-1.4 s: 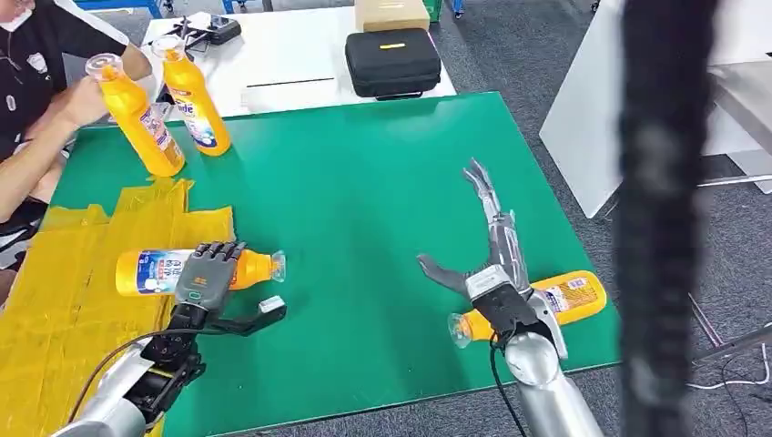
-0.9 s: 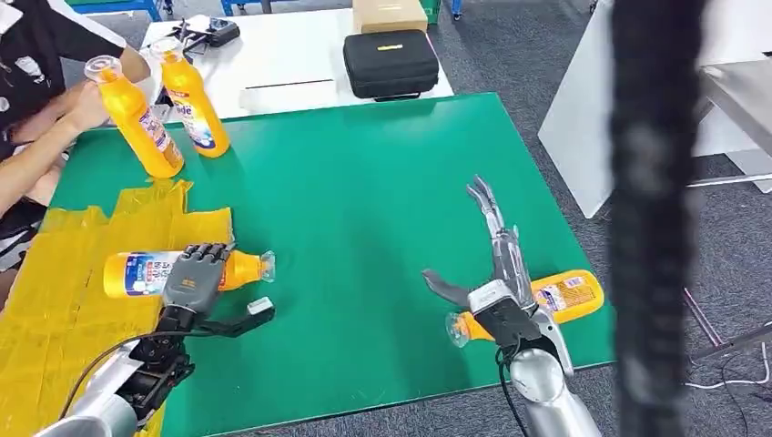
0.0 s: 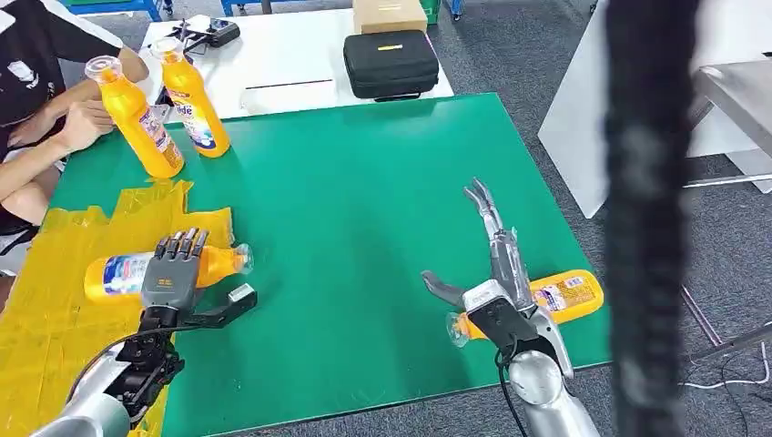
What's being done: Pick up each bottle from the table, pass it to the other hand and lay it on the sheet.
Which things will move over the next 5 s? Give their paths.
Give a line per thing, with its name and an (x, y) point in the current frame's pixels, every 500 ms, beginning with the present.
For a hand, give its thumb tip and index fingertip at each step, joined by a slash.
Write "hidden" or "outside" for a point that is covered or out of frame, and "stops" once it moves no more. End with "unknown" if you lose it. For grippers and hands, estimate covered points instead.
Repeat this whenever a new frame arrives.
orange juice bottle: (164, 270) (167, 267) (153, 261) (82, 208) (41, 137) (83, 129) stops
orange juice bottle: (532, 308) (532, 308) (532, 308) (532, 308) (532, 308) (532, 308) (532, 308) (529, 309) (521, 306) (496, 285) (447, 256)
left robot hand: (203, 275)/(206, 231) (213, 271)/(217, 228) (234, 278)/(237, 224) (260, 292)/(248, 218) (284, 290)/(252, 214) (286, 291)/(255, 214) (287, 290)/(255, 215) (274, 282)/(240, 203) (269, 279)/(230, 196) (265, 289)/(222, 206) (264, 313)/(223, 227)
right robot hand: (422, 274)/(466, 188) (427, 272)/(459, 188) (441, 274)/(453, 194) (476, 281)/(473, 212) (521, 280)/(504, 228) (541, 284)/(522, 237) (556, 302)/(545, 258) (549, 311)/(547, 262) (535, 321)/(533, 270) (510, 308)/(513, 265) (462, 288)/(470, 243)
human hand on the left: (103, 104)/(116, 115) (94, 140)/(106, 152) (91, 201)/(90, 224) (68, 191)/(71, 216) (52, 157)/(82, 170) (94, 143)/(120, 162) (94, 104)/(113, 113) (99, 105)/(118, 112) stops

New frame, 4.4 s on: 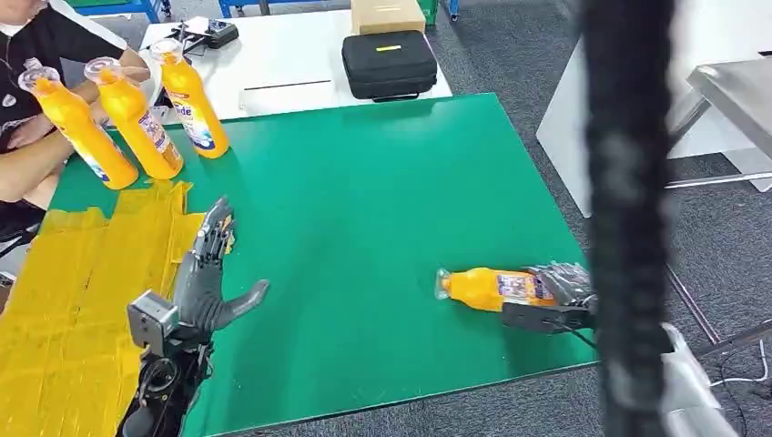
orange juice bottle: (509, 290) (442, 268) (468, 206) (425, 204) (365, 227) (327, 251) (314, 262) (309, 263) (243, 237) (155, 219) (102, 236)
left robot hand: (267, 282)/(224, 200) (257, 317)/(214, 231) (292, 294)/(263, 212) (336, 288)/(319, 199) (347, 282)/(329, 192) (340, 270)/(318, 190) (336, 268)/(314, 196) (331, 265)/(322, 220) (271, 253)/(270, 207) (214, 236)/(197, 181) (170, 240)/(162, 193)
right robot hand: (521, 310)/(525, 268) (466, 298)/(468, 251) (446, 248)/(478, 211) (400, 251)/(431, 218) (351, 281)/(373, 238) (320, 302)/(345, 251) (314, 311)/(337, 257) (311, 313)/(335, 259) (335, 296)/(366, 225) (380, 269)/(424, 187) (415, 258)/(464, 180)
human hand on the left: (103, 106)/(121, 112) (104, 106)/(122, 112) (104, 106)/(122, 112) (104, 106)/(122, 112) (104, 106)/(122, 112) (104, 106)/(122, 112) (104, 106)/(122, 112) (104, 106)/(122, 112) (130, 99)/(153, 109) (150, 97)/(178, 111) (147, 98)/(175, 112)

